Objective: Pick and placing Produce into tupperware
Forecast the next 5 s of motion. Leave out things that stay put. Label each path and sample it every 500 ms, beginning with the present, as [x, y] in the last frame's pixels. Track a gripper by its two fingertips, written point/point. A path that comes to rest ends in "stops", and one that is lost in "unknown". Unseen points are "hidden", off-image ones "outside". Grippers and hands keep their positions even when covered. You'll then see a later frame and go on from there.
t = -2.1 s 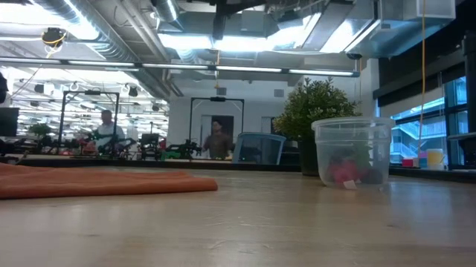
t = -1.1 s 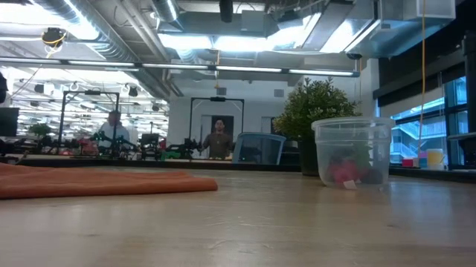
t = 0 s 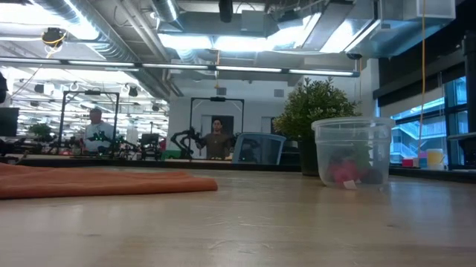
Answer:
dark red raspberry: hidden hidden hidden hidden [336, 104] [343, 121] [338, 138] [326, 147] stops
robot's left gripper: outside outside [251, 43]/[258, 23] [228, 75]/[238, 59] [228, 75]/[238, 59] [228, 75]/[238, 59] [221, 80]/[232, 65] [204, 90]/[218, 74] [124, 105]/[137, 95] [63, 119]/[76, 121] [20, 147]/[33, 153]
robot's right gripper: outside outside outside [307, 60]/[305, 62] [338, 113]/[335, 114] [344, 127]/[340, 128] [346, 127]/[337, 127] [322, 29]/[312, 40] outside/[313, 4] [295, 4]/[294, 14] [282, 13]/[283, 23]

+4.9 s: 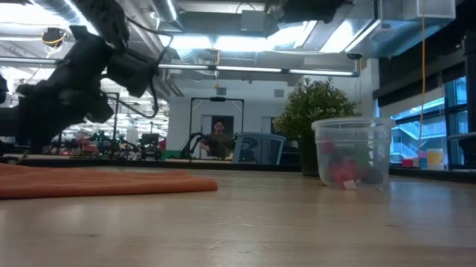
red raspberry: hidden hidden hidden hidden hidden [138, 112] [269, 27] [272, 12] hidden hidden hidden
robot's left gripper: [18, 142]/[31, 148] [13, 154]/[26, 160] [26, 159]/[31, 161] [17, 156]/[19, 157] [20, 157]/[20, 157] [147, 102]/[147, 102] [255, 22]/[255, 22] outside outside outside outside
robot's right gripper: [284, 11]/[284, 21] [280, 18]/[281, 27] [281, 18]/[281, 27] [281, 18]/[281, 27] [281, 18]/[281, 27] [283, 20]/[284, 30] [284, 2]/[281, 18] outside/[274, 4] outside/[273, 2] outside outside/[276, 0]

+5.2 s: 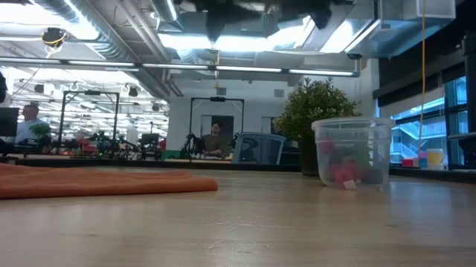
red raspberry: hidden hidden [345, 133] [353, 144] stops
robot's left gripper: [261, 15]/outside [168, 97]/[176, 79] [115, 100]/[127, 84] [47, 92]/[61, 85] outside outside outside outside outside outside [6, 106]/[11, 100]
robot's right gripper: [282, 8]/[281, 12] [333, 61]/[332, 64] [343, 122]/[341, 124] [349, 147]/[346, 148] [351, 127]/[343, 132] [325, 80]/[320, 92] [320, 75]/[315, 88] [320, 75]/[315, 88] [318, 74]/[313, 87] [317, 74]/[314, 87] [309, 66]/[303, 79]

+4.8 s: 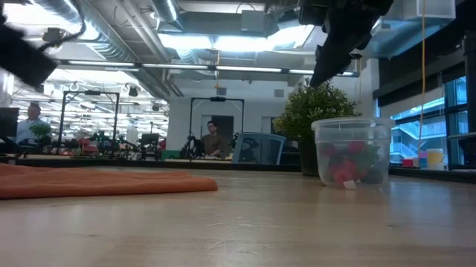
robot's left gripper: outside [131, 52]/[137, 40] outside outside outside outside outside outside outside outside outside
robot's right gripper: [317, 74]/[312, 86] [276, 31]/[269, 45] outside outside outside outside outside outside outside outside outside

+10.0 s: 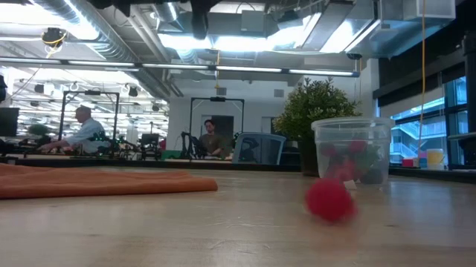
bright red raspberry: [329, 200] hidden hidden hidden hidden hidden hidden hidden hidden hidden [441, 99]
robot's left gripper: outside outside outside [230, 19]/[228, 2] [186, 99]/[189, 92] [183, 95]/[186, 87] stops
robot's right gripper: outside outside outside outside outside outside/[414, 83] outside/[458, 202] outside outside outside [380, 38]/[366, 43]

